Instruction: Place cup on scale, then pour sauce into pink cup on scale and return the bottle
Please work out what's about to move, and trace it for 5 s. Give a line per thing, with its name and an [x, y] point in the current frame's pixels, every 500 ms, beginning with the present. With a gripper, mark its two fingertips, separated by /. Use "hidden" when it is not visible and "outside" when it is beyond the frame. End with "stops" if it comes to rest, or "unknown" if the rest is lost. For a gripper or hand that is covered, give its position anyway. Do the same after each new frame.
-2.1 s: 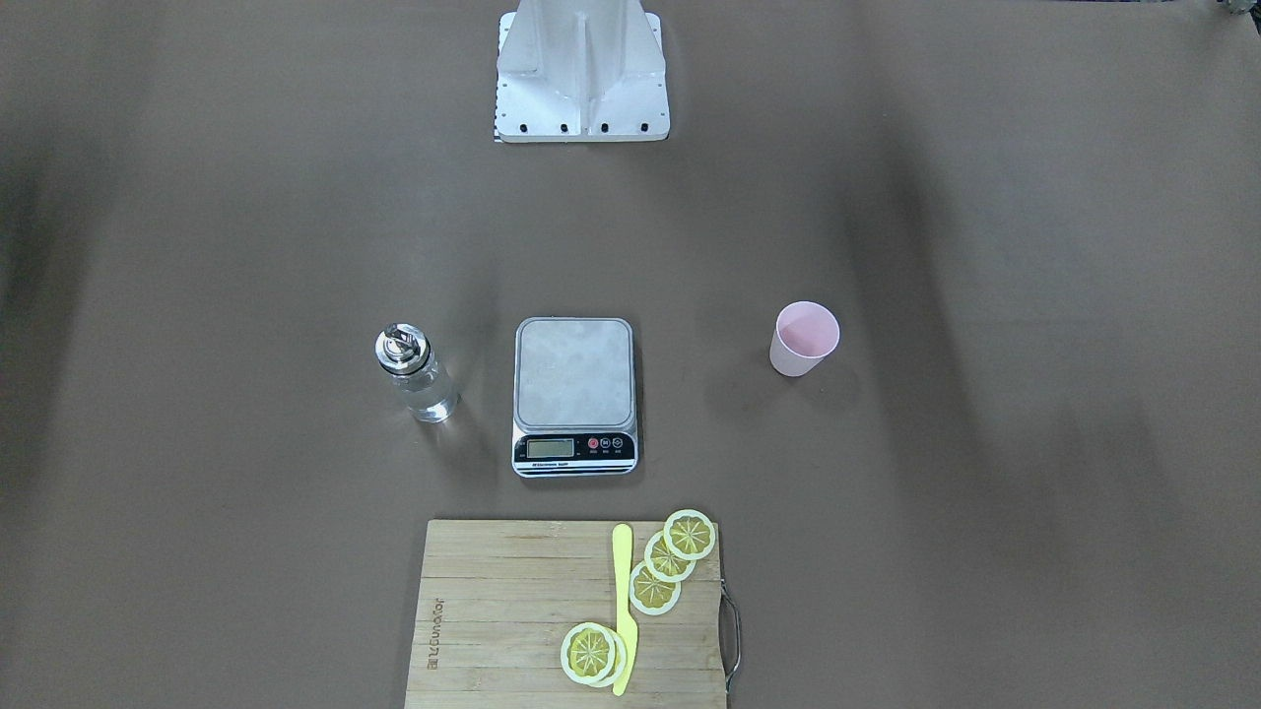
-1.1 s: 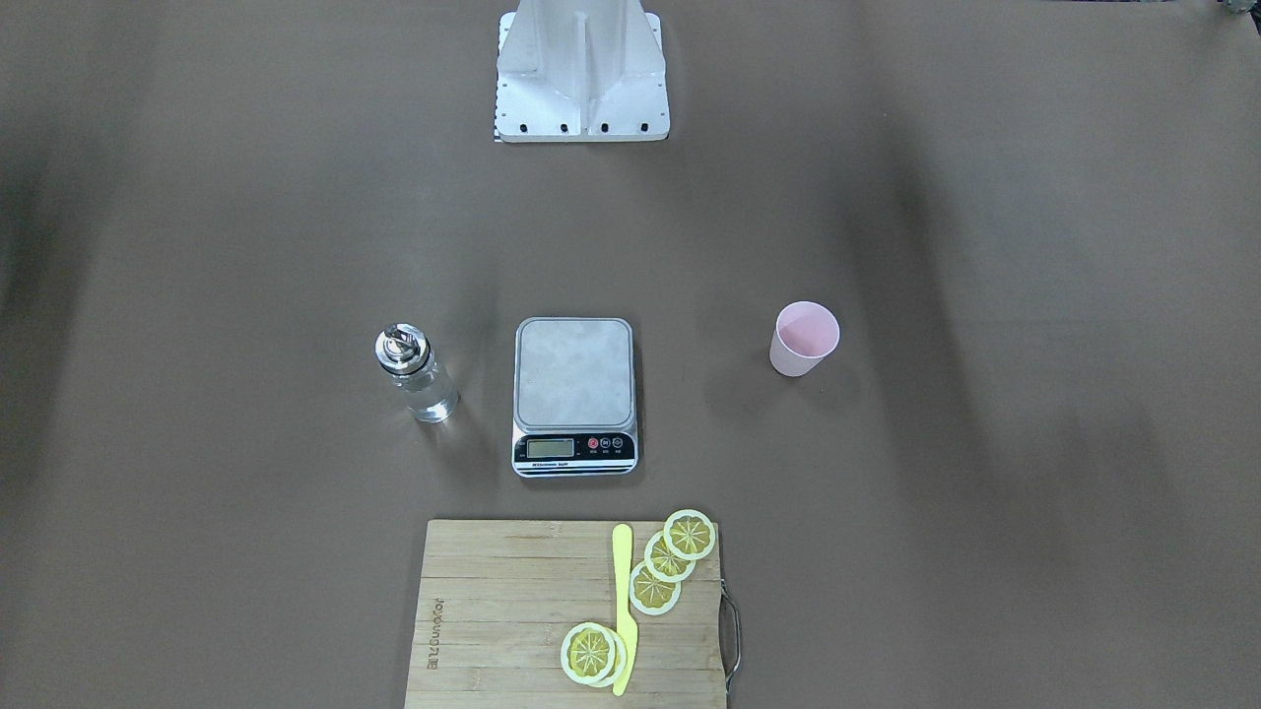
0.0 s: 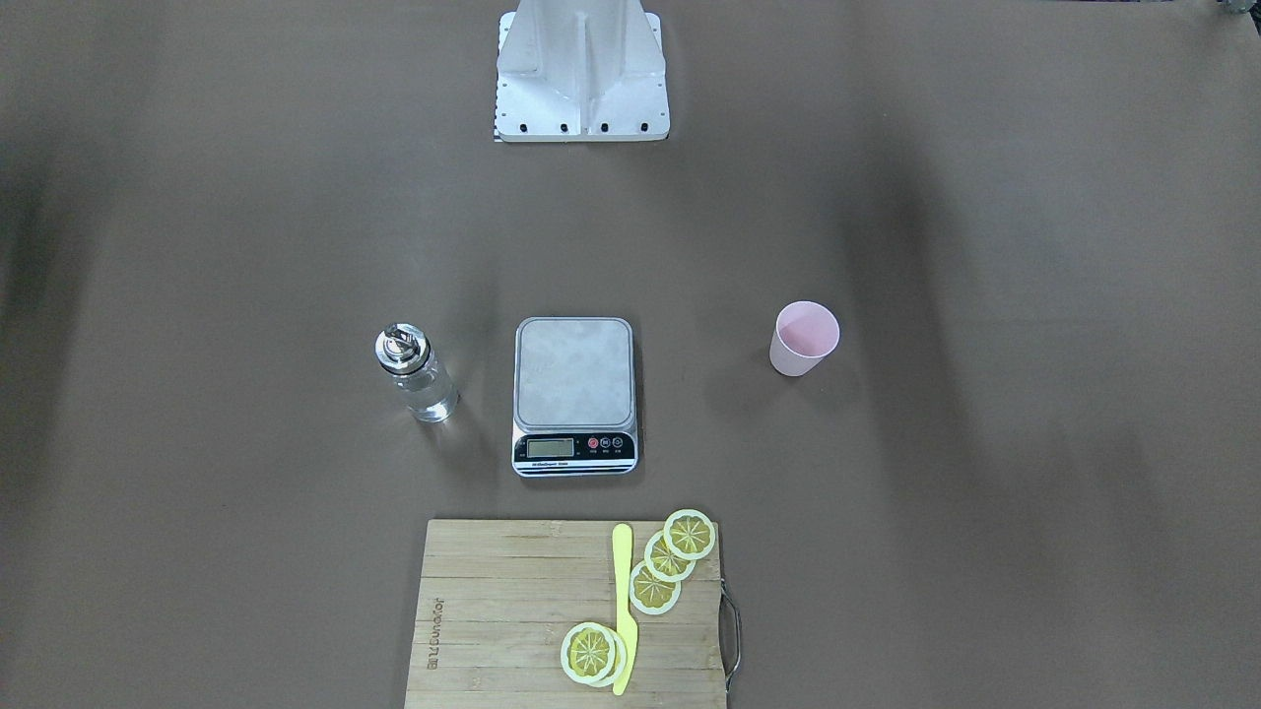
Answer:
pink cup: [804, 339] [804, 339] [804, 339] [804, 339] [804, 339] [804, 339] [804, 339] [804, 339] [799, 338] [733, 326] [647, 338]
robot's left gripper: outside outside outside/[1258, 290] [1044, 315]/[971, 324] [918, 318]/[849, 332] [878, 330]/[814, 341] [874, 335]/[817, 345] [863, 337]/[818, 345] [831, 333]/[827, 334] [769, 317]/[767, 318] [636, 337]/[634, 337]

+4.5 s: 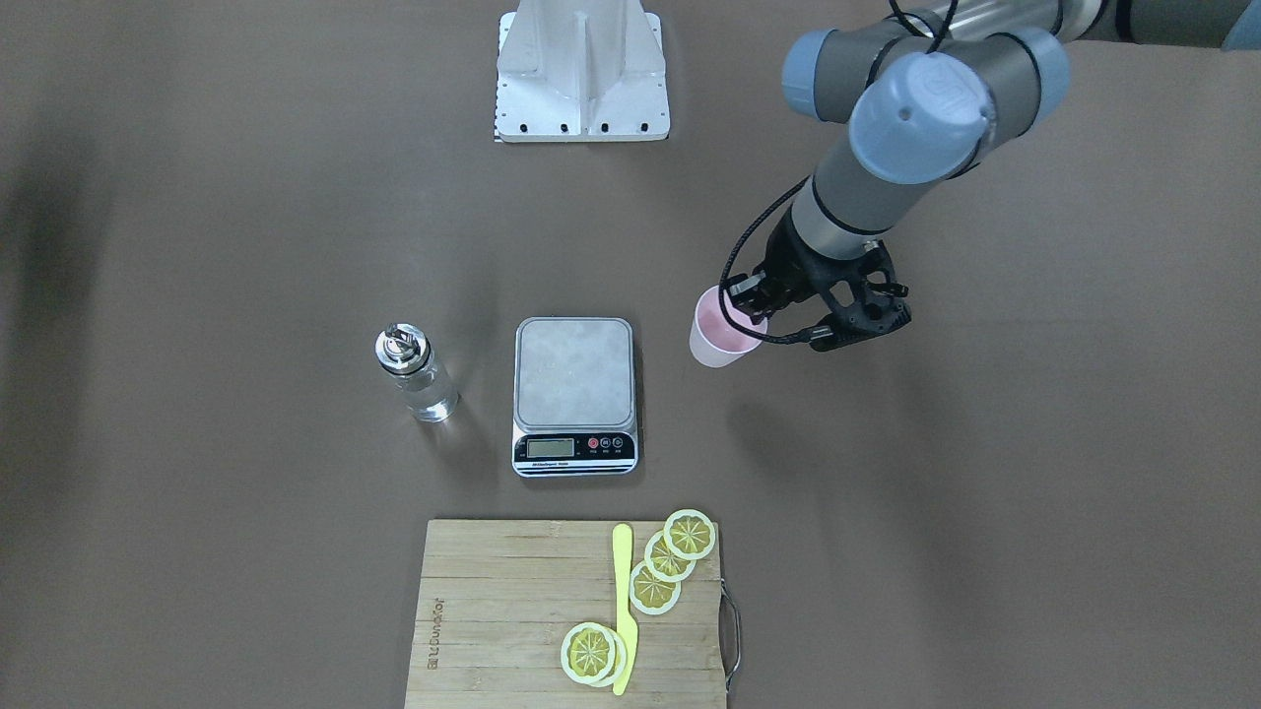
pink cup: [727, 325] [638, 340] [575, 350] stops
robot's left gripper: [756, 319]/[754, 319] [629, 337]/[627, 338] [604, 337]/[603, 338] [607, 337]/[591, 343] [728, 318]/[657, 342] [915, 315]/[836, 338] [1032, 320]/[951, 340] [1044, 320]/[963, 339] [1048, 317]/[967, 335] stops
robot's right gripper: outside outside outside outside outside [17, 284]/outside [204, 232]/[106, 261] [317, 210]/[238, 233] [386, 227]/[315, 246] [421, 253]/[351, 272] [434, 286]/[363, 307]

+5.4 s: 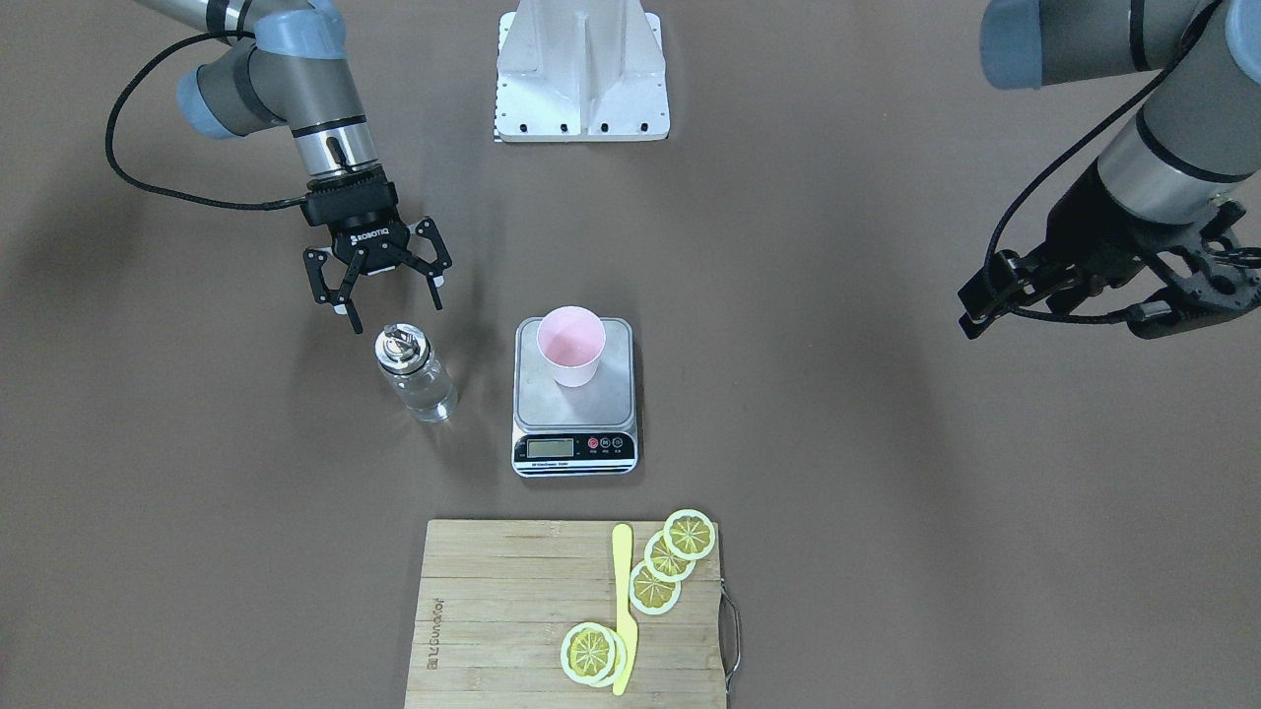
glass sauce bottle with metal spout: [418, 376] [418, 376] [418, 376] [418, 376] [416, 377] [415, 377] [414, 377] [417, 352] [419, 327] [421, 311] [418, 332]
robot's left gripper: [1050, 312]/[969, 330] [1050, 313]/[969, 330] [1050, 313]/[969, 330] [1050, 313]/[969, 331] [1050, 313]/[969, 330] [1050, 313]/[969, 331] [1051, 313]/[970, 330] [1054, 314]/[974, 332] [1060, 315]/[981, 334] [1065, 325]/[988, 346] [1067, 342]/[991, 363]
robot's right gripper: [436, 310]/[364, 332] [448, 335]/[375, 357] [454, 350]/[381, 370] [451, 357]/[377, 378] [452, 366]/[378, 385] [451, 371]/[385, 390] [447, 383]/[393, 399] [439, 375]/[382, 389] [446, 325]/[395, 325] [431, 322]/[395, 313] [435, 354]/[413, 343]

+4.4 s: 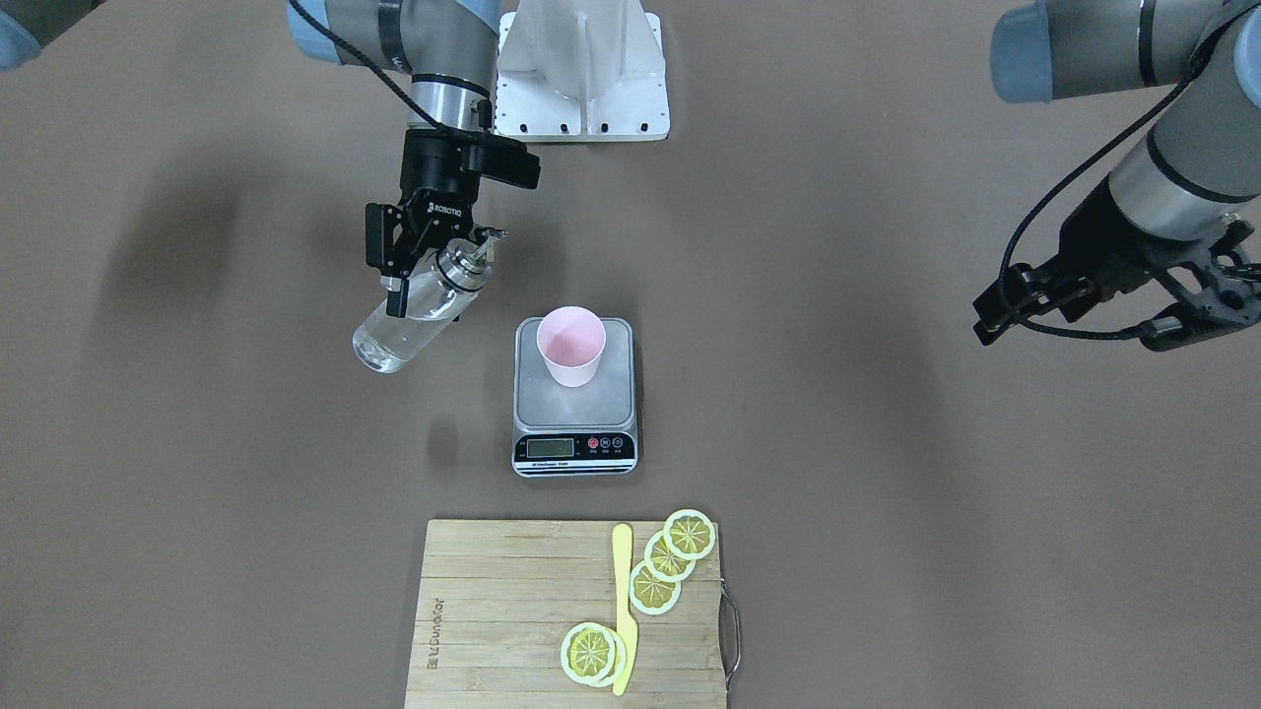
glass sauce bottle with metal spout: [422, 307] [418, 328] [415, 349] [412, 367] [413, 369] [414, 372] [395, 383] [373, 395] [346, 403] [316, 400] [321, 403]
robot's left gripper: [1065, 322]/[987, 343] [1066, 338]/[990, 359] [1066, 354]/[991, 374] stops
robot's right gripper: [436, 318]/[397, 311] [432, 348]/[407, 338] [432, 368]/[420, 355] [415, 381]/[407, 366] [405, 390]/[399, 374] [419, 387]/[414, 369] [430, 388]/[412, 371] [431, 403]/[389, 396] [361, 418]/[295, 420] [342, 408]/[279, 406] [341, 423]/[282, 420]

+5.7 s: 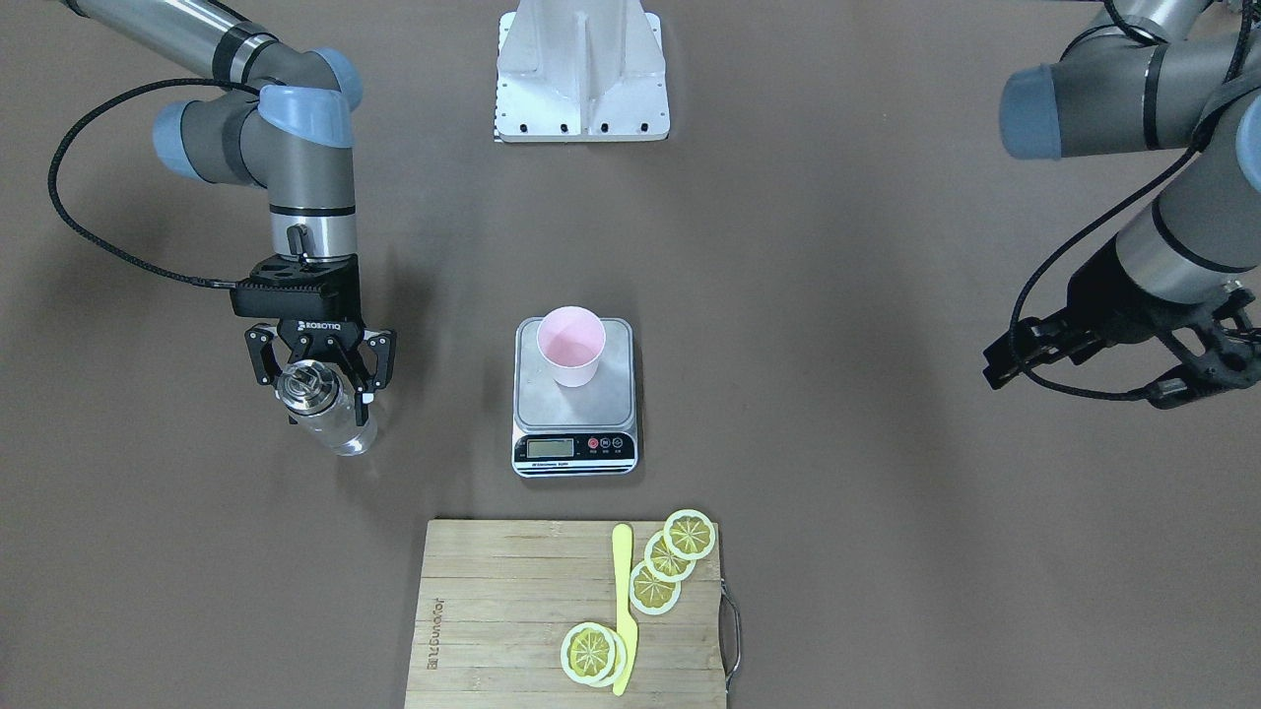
glass sauce bottle with metal spout: [327, 408] [347, 403] [366, 398] [358, 412] [352, 422] stops
robot's left gripper: [1069, 358]/[993, 379] [1070, 359]/[995, 380] [1072, 363]/[997, 384] [1073, 368]/[998, 389] [1072, 368]/[997, 389] [1072, 368]/[997, 390] [1073, 369]/[998, 390] [1073, 369]/[998, 390] [1062, 371]/[986, 389] [1165, 372]/[1078, 379] outside
robot's right gripper: [359, 422]/[301, 421] [365, 418]/[306, 420] [400, 404]/[343, 416] [402, 407]/[346, 426] [387, 424]/[331, 445] [385, 424]/[328, 447] [391, 408]/[312, 441] [354, 365]/[277, 398] [296, 318]/[218, 349] [67, 342]/outside outside

